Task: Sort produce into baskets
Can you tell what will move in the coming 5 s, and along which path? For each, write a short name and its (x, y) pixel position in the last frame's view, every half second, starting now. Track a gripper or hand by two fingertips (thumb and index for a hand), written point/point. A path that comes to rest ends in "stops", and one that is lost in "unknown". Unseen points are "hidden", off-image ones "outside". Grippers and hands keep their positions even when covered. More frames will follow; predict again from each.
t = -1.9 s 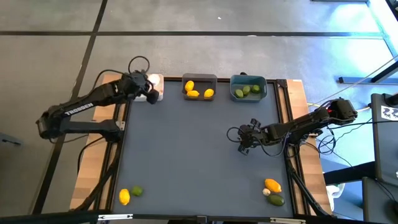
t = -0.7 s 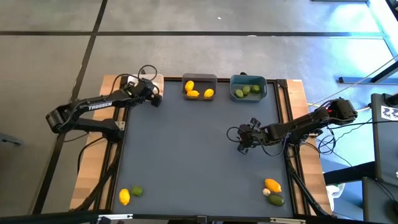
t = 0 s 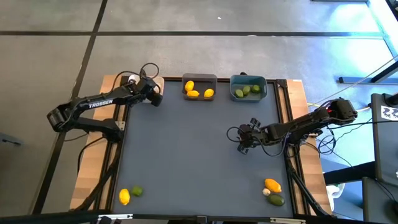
robot's left gripper: (148, 88)/(153, 91) (155, 91)/(160, 95) (163, 117)/(165, 121) (169, 129)/(171, 134) (181, 133)/(179, 139) (187, 137)/(183, 149) (181, 155)/(178, 167) (164, 164)/(163, 175) (154, 172)/(150, 184) (139, 183)/(136, 195) (139, 187)/(137, 197)

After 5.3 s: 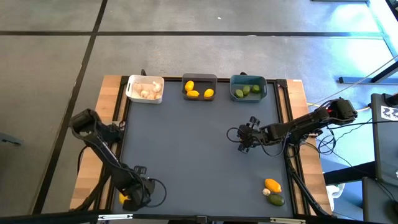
green lime: hidden hidden (188, 147) (198, 140) (206, 136) (213, 135) (215, 130) (225, 115) (239, 95) (249, 84) hidden
robot's left gripper: (140, 188)/(139, 194) (157, 171)/(157, 176) (184, 148)/(184, 154) (200, 137)/(200, 143) (209, 133)/(208, 140) (212, 133)/(213, 140) (212, 127)/(212, 138) (202, 124)/(202, 135) (202, 122)/(202, 132) stops
robot's right gripper: (237, 135)/(240, 129) (233, 138)/(236, 132) (222, 141)/(225, 127) (213, 139)/(214, 125) (209, 144)/(208, 129) (209, 140)/(208, 133) (209, 137)/(209, 131) (222, 120)/(224, 114) (235, 97)/(238, 92) (250, 86)/(254, 83) (251, 86)/(255, 84)

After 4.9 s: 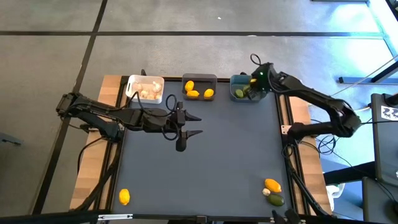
yellow lemon: (124, 197) (124, 197) (124, 197) (124, 197) (124, 197) (124, 197) (124, 197) (124, 197) (128, 193) (154, 160) (179, 127)
robot's left gripper: (201, 120)/(202, 131) (201, 120)/(202, 131) (201, 119)/(202, 130) (194, 131)/(194, 140) (187, 152)/(187, 162) (173, 161)/(171, 173) (133, 185)/(141, 191) (121, 192)/(131, 197) (119, 193)/(128, 200) (136, 186)/(140, 190) (176, 137)/(180, 141)
robot's right gripper: (251, 85)/(255, 82) (248, 93)/(252, 90) (246, 95)/(254, 90) (238, 106)/(242, 100) (232, 130)/(234, 121) (229, 140)/(230, 131) (229, 133)/(231, 124) (229, 135)/(231, 125) (229, 135)/(231, 125) (234, 137)/(236, 128) (242, 140)/(244, 130)

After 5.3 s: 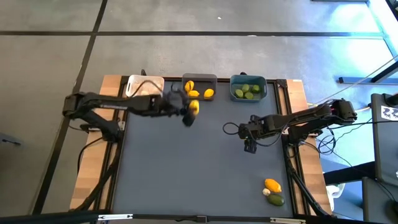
yellow lemon: (194, 107) (197, 95) (202, 91) (202, 90) (202, 90) (202, 90) (202, 90) (201, 88) (200, 85) stops
orange-yellow lemon: (272, 185) (272, 185) (272, 185) (272, 185) (269, 180) (250, 152) (224, 111) (210, 90) (204, 92) stops
small garlic bulb: (266, 192) (266, 192) (266, 192) (265, 193) (259, 196) stops
robot's left gripper: (191, 106)/(195, 110) (196, 84)/(200, 87) (198, 84)/(204, 89) (203, 95)/(208, 101) (205, 100)/(210, 107) (195, 103)/(199, 111) (190, 110)/(194, 119) stops
robot's right gripper: (245, 140)/(247, 131) (249, 148)/(251, 139) (260, 164)/(261, 155) (276, 187)/(278, 177) (273, 186)/(274, 180) (254, 160)/(256, 154) (223, 112)/(225, 107) (211, 88)/(214, 84) (207, 89)/(214, 82) stops

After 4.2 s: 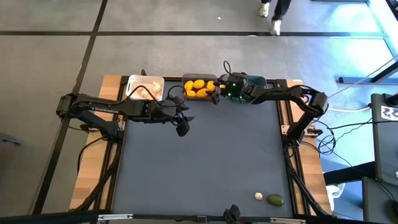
human hand: outside outside outside (308, 27)/(310, 30) (310, 34)/(312, 37) (313, 44)/(315, 47) (313, 47)/(315, 51) (313, 49)/(315, 52) (314, 50)/(316, 53) (312, 48)/(314, 51) (300, 38)/(303, 41)
robot's left gripper: (189, 109)/(194, 118) (189, 109)/(194, 118) (189, 109)/(194, 118) (189, 109)/(194, 118) (190, 109)/(194, 117) (192, 107)/(197, 115) (192, 108)/(196, 117) (193, 114)/(196, 124) (193, 131)/(196, 142) (193, 138)/(195, 148) (193, 139)/(195, 149)
robot's right gripper: (206, 91)/(213, 84) (206, 91)/(213, 83) (206, 91)/(214, 83) (207, 91)/(214, 83) (207, 91)/(214, 83) (206, 90)/(213, 83) (207, 110)/(210, 99) (221, 137)/(220, 124) (236, 162)/(234, 148) (255, 184)/(256, 170) (264, 204)/(262, 188)

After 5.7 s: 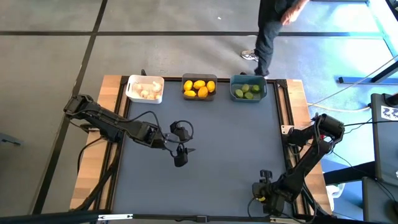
small garlic bulb: hidden hidden (231, 151) (222, 144) (217, 141) (211, 128) (207, 119) (206, 118) (205, 117) (192, 111) (165, 105)
human hand: (281, 22)/(284, 25) outside (227, 2)/(230, 4) (204, 14)/(209, 17) (170, 19)/(174, 21) (115, 40)/(118, 44) (114, 47)/(112, 54) (83, 63)/(79, 70) (75, 72)/(71, 79) (73, 69)/(69, 76) (70, 67)/(66, 73)
robot's left gripper: (193, 139)/(195, 149) (194, 139)/(196, 149) (200, 136)/(202, 147) (213, 136)/(216, 145) (217, 137)/(219, 143) (210, 126)/(211, 128) (207, 118)/(208, 120) (206, 117)/(208, 119) (206, 117)/(208, 119) (192, 110)/(194, 112) (165, 105)/(167, 106)
robot's right gripper: (259, 197)/(258, 191) (255, 189)/(255, 186) (232, 154)/(233, 151) (218, 144)/(219, 141) (217, 142)/(217, 139) (218, 137)/(220, 126) (217, 134)/(220, 122) stops

